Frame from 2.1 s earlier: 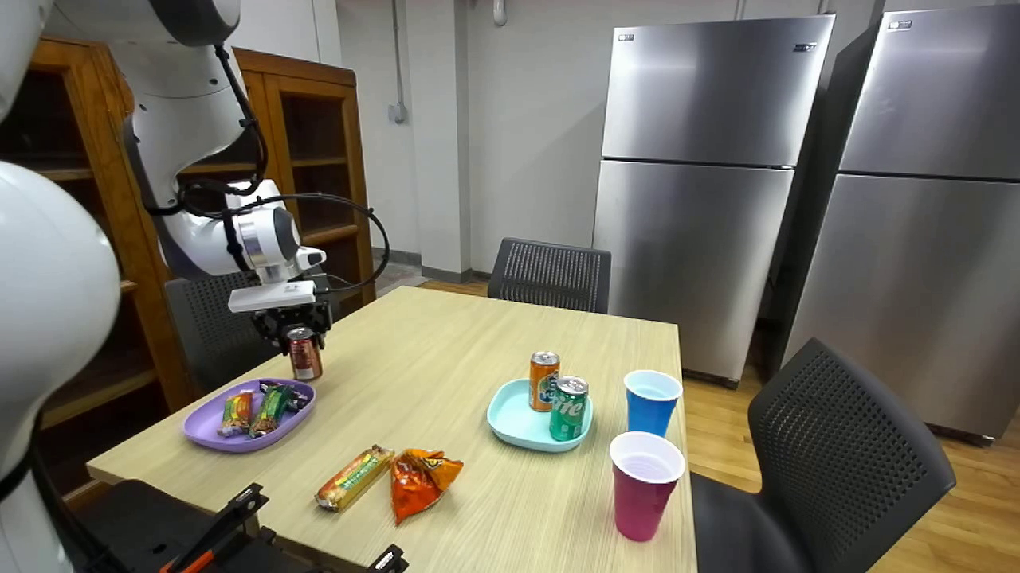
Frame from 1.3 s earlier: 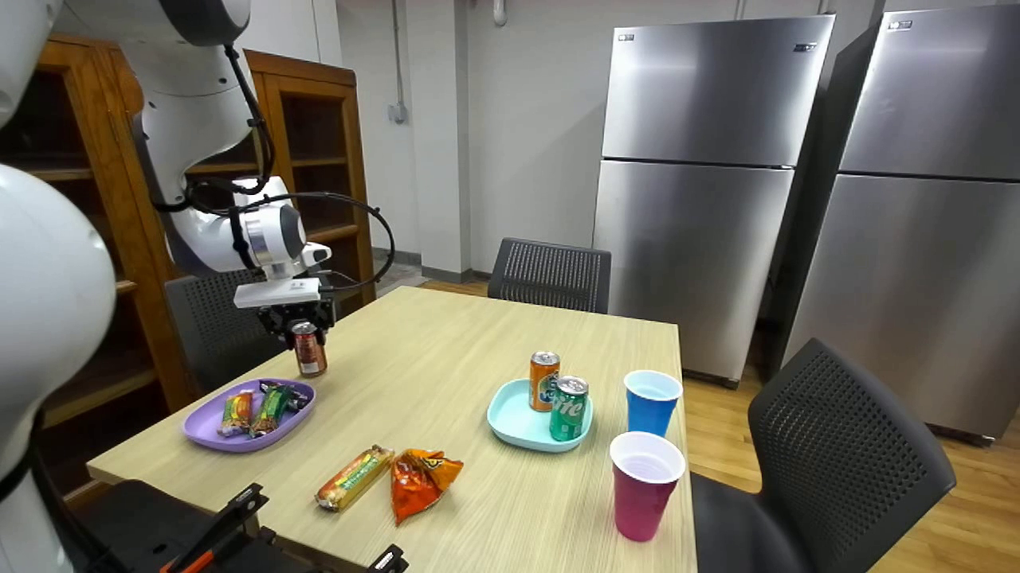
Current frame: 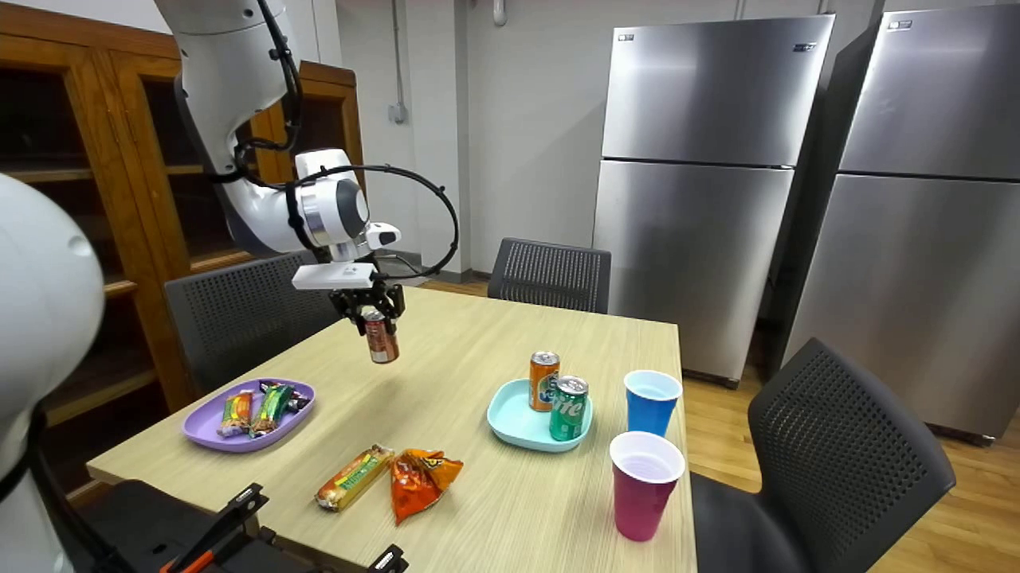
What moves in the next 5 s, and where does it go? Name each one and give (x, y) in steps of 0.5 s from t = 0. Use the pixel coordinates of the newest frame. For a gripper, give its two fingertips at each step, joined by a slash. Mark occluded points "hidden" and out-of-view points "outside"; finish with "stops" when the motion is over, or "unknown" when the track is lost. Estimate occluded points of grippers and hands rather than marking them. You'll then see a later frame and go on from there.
brown soda can: (379, 336) (410, 345) (441, 353) (471, 362) (485, 372) (500, 381) (509, 389) (512, 393) stops
gripper: (392, 331)/(365, 333) (421, 342)/(395, 341) (449, 349)/(424, 347) (481, 359)/(456, 355) (513, 368)/(489, 360) (518, 383)/(496, 370) (520, 395)/(498, 380) (523, 400)/(501, 386) (526, 400)/(500, 383) (522, 381)/(487, 364) (515, 369)/(477, 359)

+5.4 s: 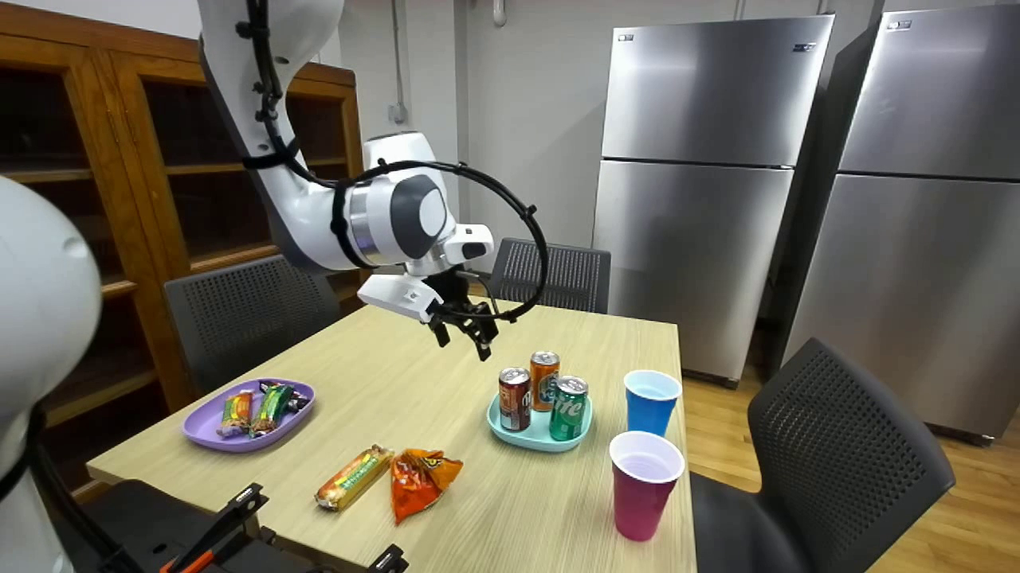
gripper: (485, 356)/(446, 345) (424, 361)/(381, 346) (411, 376)/(365, 360) (410, 376)/(364, 360) (410, 376)/(364, 360) (407, 381)/(359, 367) (389, 409)/(337, 393) (373, 436)/(318, 420) (373, 454)/(318, 440) (375, 471)/(323, 457) (379, 477)/(328, 462)

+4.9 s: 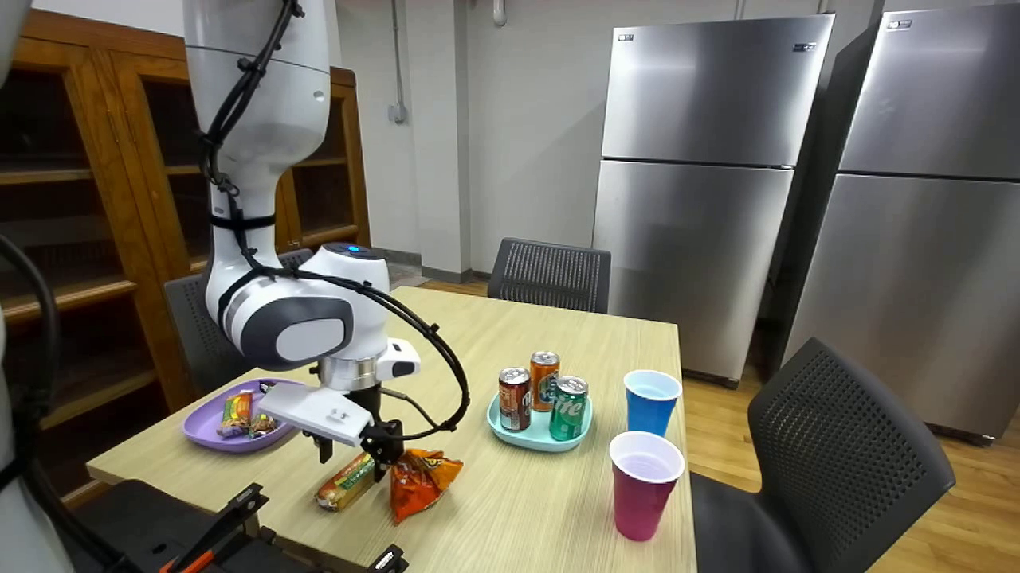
orange and green granola bar: (354, 477) (353, 477) (349, 474) (337, 456) (311, 412) (268, 394) (243, 389) (235, 394) (239, 400) (244, 407) (245, 410)
gripper: (379, 475)/(327, 460) (376, 482)/(333, 469) (370, 481)/(347, 474) (358, 458)/(335, 452) (328, 417)/(303, 414) (286, 395)/(259, 396) (260, 385)/(232, 386) (251, 387)/(224, 388) (255, 400)/(229, 402) (264, 402)/(220, 405) (252, 383)/(193, 382)

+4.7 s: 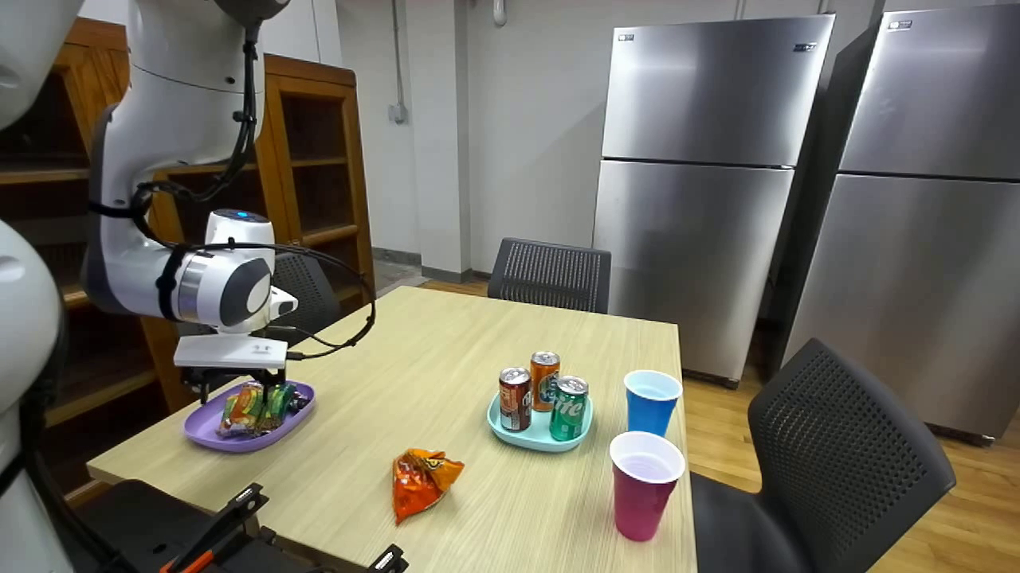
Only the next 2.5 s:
gripper: (263, 398)/(209, 401) (255, 378)/(196, 376) (296, 370)/(239, 371) (341, 369)/(284, 373) (376, 383)/(320, 384) (382, 395)/(326, 393)

